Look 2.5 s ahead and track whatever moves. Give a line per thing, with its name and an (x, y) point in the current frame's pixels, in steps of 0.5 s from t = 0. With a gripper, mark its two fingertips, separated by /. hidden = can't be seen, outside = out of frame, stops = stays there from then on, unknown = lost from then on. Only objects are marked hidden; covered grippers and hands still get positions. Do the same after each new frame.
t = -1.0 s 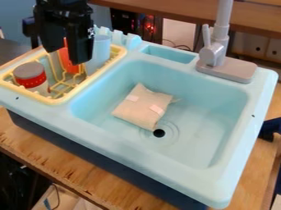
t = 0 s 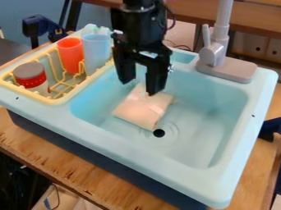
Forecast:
folded beige cloth: (143, 107) (143, 107) (143, 107) (141, 108) (129, 117) (123, 122)
black robot gripper: (128, 82)/(153, 93) (133, 85)/(158, 97) (136, 94)/(160, 108) (134, 103)/(157, 118) (119, 117)/(144, 132) (104, 123)/(131, 138)

